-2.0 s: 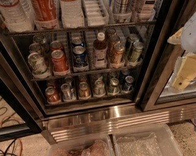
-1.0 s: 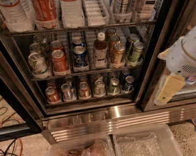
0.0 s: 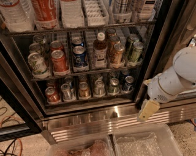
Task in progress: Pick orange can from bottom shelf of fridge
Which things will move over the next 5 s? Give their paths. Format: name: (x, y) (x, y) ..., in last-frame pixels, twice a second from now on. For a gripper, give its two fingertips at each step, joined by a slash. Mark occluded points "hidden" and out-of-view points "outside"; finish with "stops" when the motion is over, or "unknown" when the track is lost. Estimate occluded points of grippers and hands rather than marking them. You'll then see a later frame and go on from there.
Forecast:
gripper with yellow fingers: (139, 121)/(143, 82) (129, 124)/(135, 88) (116, 129)/(124, 96) (111, 130)/(121, 97) (106, 131)/(118, 99) (99, 131)/(114, 100) (88, 130)/(107, 102) (83, 127)/(103, 100) (82, 125)/(103, 99) (80, 121)/(102, 97) (76, 115)/(101, 96)

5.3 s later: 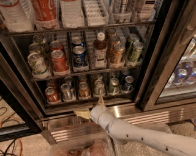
gripper with yellow fingers: (74, 112)/(101, 95) (74, 108)/(98, 94) (74, 104)/(95, 93) (73, 100)/(92, 92) (74, 98)/(93, 91) (76, 94)/(93, 88) (76, 92)/(93, 86) (75, 90)/(92, 85) (77, 89)/(91, 86) (78, 88)/(91, 86) (78, 88)/(92, 85)

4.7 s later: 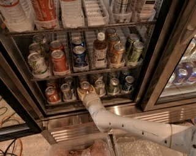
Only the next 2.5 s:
orange can: (86, 89) (86, 89) (88, 91) (90, 93) (92, 96) (95, 102)
orange can: (83, 82) (83, 82) (83, 83) (84, 85) (84, 87) (84, 89)
gripper with yellow fingers: (78, 88)/(92, 85) (78, 88)/(92, 85) (80, 90)/(94, 86) (82, 94)/(97, 89) (85, 97)/(100, 91) (87, 103)/(102, 96)

